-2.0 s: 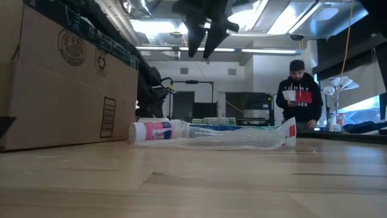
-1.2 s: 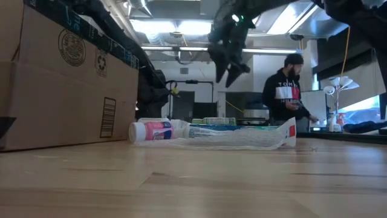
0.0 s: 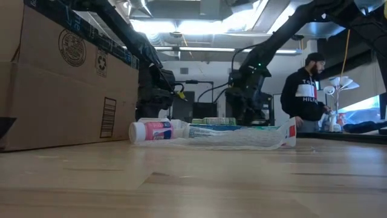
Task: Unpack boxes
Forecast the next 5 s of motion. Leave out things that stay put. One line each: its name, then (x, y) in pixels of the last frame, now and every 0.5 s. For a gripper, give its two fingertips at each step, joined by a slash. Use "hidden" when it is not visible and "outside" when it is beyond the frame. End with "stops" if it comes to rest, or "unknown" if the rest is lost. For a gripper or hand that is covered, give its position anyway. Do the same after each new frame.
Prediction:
white mesh pouch with pink zipper: hidden hidden (181, 124) (187, 118) (186, 111) (184, 109) (181, 105) (180, 97) (178, 96) (177, 99) (177, 100)
left gripper: (139, 128)/(149, 128) (134, 128)/(143, 128) (129, 128)/(138, 129) (138, 118)/(147, 119) (188, 90)/(191, 88) (191, 91)/(193, 89) (182, 91)/(185, 88) (178, 78)/(180, 75) (171, 73)/(176, 70) (163, 74)/(171, 71) (159, 76)/(171, 74)
right gripper: (238, 130)/(249, 130) (233, 127)/(250, 129) (229, 125)/(252, 128) (217, 101)/(247, 112) (211, 81)/(236, 100) (210, 78)/(236, 98) (209, 72)/(233, 92) (205, 55)/(225, 67) (197, 50)/(210, 56) (187, 53)/(191, 55) (183, 53)/(187, 54)

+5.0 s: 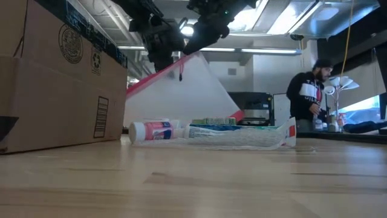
white mesh pouch with pink zipper: (177, 100) (177, 101) (180, 99) (180, 98) (181, 97) (183, 94) (191, 87) (195, 86) (198, 85) (196, 87) (171, 98)
left gripper: (159, 76)/(171, 74) (158, 73)/(171, 73) (160, 68)/(172, 69) (158, 71)/(170, 74) (159, 73)/(171, 77) (161, 72)/(174, 78) (162, 70)/(180, 85) (166, 67)/(178, 75) (169, 63)/(177, 66) (171, 61)/(174, 59) (164, 63)/(166, 61)
right gripper: (183, 53)/(187, 54) (183, 54)/(187, 56) (184, 54)/(187, 57) (185, 54)/(188, 56) (194, 61)/(196, 58) (195, 57)/(197, 55) (205, 43)/(207, 41) (219, 45)/(221, 42) (233, 46)/(235, 44) (246, 46)/(249, 43) (259, 36)/(262, 34)

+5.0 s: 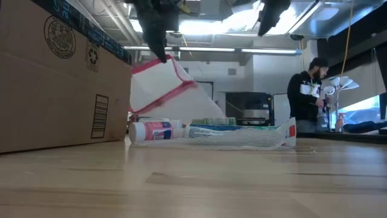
white mesh pouch with pink zipper: (171, 98) (180, 97) (187, 97) (190, 97) (192, 97) (193, 97) (194, 97) (190, 95) (188, 88) (185, 93) (184, 95)
toothpaste tube: (238, 133) (238, 133) (238, 133) (238, 133) (235, 127) (215, 89) (177, 44) (197, 79) (194, 80) hidden hidden
left gripper: (164, 63)/(166, 61) (165, 62)/(167, 61) (171, 64)/(174, 62) (173, 63)/(176, 61) (174, 64)/(176, 62) (175, 63)/(178, 61) (178, 61)/(180, 59) (175, 59)/(178, 57) (180, 51)/(182, 50) stops
right gripper: (259, 36)/(262, 34) (255, 47)/(252, 36) (255, 94)/(259, 73) (269, 126)/(268, 114) (270, 134)/(269, 126) (249, 94)/(249, 85) (206, 54)/(210, 49) (222, 85)/(226, 79) (215, 80)/(221, 75) (212, 58)/(211, 50) (233, 57)/(227, 37)

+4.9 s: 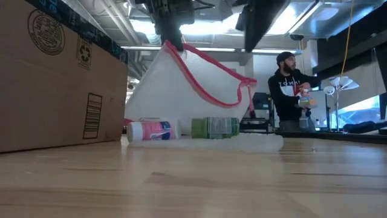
white mesh pouch with pink zipper: (184, 94) (184, 95) (190, 96) (192, 97) (192, 98) (192, 98) (193, 97) (193, 95) (189, 90) (182, 93) (183, 95)
white bottle with pink label: (151, 131) (150, 131) (149, 132) (146, 132) (146, 132) (152, 126) (161, 116) (171, 93) (185, 78) hidden hidden
green bottle: (215, 128) (215, 128) (215, 128) (215, 128) (215, 127) (219, 127) (227, 128) (233, 128) stops
bubble wrap sheet: (212, 144) (212, 144) (212, 144) (211, 144) (206, 143) (217, 143) (241, 143) (260, 143) (264, 143) stops
left gripper: (181, 52)/(183, 50) (180, 53)/(182, 51) (174, 60)/(176, 58) (171, 63)/(173, 61) (169, 65)/(172, 63) (171, 64)/(173, 63) (174, 62)/(176, 60) (177, 58)/(179, 56) (179, 51)/(181, 50) (166, 52)/(171, 49) (175, 50)/(178, 48)
right gripper: (247, 53)/(238, 30) (174, 72)/(180, 64) (154, 108)/(160, 101) (143, 125)/(148, 119) (139, 127)/(145, 121) (145, 126)/(151, 118) (158, 123)/(162, 112) (171, 105)/(175, 92) (184, 88)/(190, 79) (198, 87)/(196, 80) (215, 70)/(216, 61)

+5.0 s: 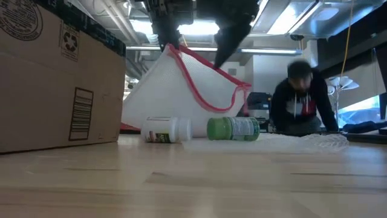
green bottle: (233, 128) (233, 128) (233, 128) (233, 129) (230, 129) (227, 129) (226, 129) (227, 129) (225, 124) (211, 97) (197, 70)
bubble wrap sheet: (265, 144) (261, 144) (261, 144) (256, 145) (249, 145) (240, 145) stops
left gripper: (175, 50)/(178, 48) (174, 57)/(176, 55) (173, 56)/(175, 54) (172, 57)/(174, 55) (172, 58)/(174, 56) (172, 58)/(174, 56) (172, 58)/(174, 56) (172, 58)/(174, 56) (171, 57)/(174, 56) (170, 57)/(173, 55) (168, 57)/(171, 55)
right gripper: (215, 70)/(216, 61) (250, 111)/(244, 107) (235, 122)/(233, 116) (237, 126)/(234, 120) (236, 125)/(233, 120) (232, 119)/(229, 109) (233, 122)/(229, 109) (235, 133)/(233, 122) (234, 136)/(233, 127) (216, 107)/(220, 100) (198, 78)/(207, 74)

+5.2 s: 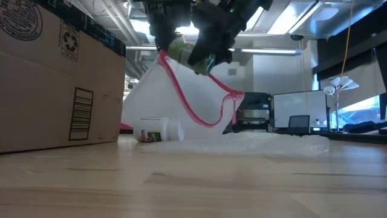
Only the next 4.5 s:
green bottle: (191, 57) (185, 88) (182, 123) (181, 127) (182, 127) (183, 127) (184, 127) (186, 127) stops
white bottle with green label: (159, 130) (159, 130) (159, 130) (159, 130) (157, 130) (155, 130) (151, 130) (138, 129) (121, 128) (119, 128)
bubble wrap sheet: (239, 144) (240, 144) (242, 144) (242, 144) (237, 145) (231, 145) (206, 146) (211, 147) (227, 148) (201, 148)
right gripper: (189, 65)/(201, 61) (182, 94)/(200, 94) (184, 77)/(200, 86) (181, 65)/(188, 68) (173, 85)/(181, 83) (164, 115)/(176, 116) (162, 129)/(177, 128) (164, 127)/(172, 124) (167, 121)/(164, 114) (134, 90)/(149, 102)

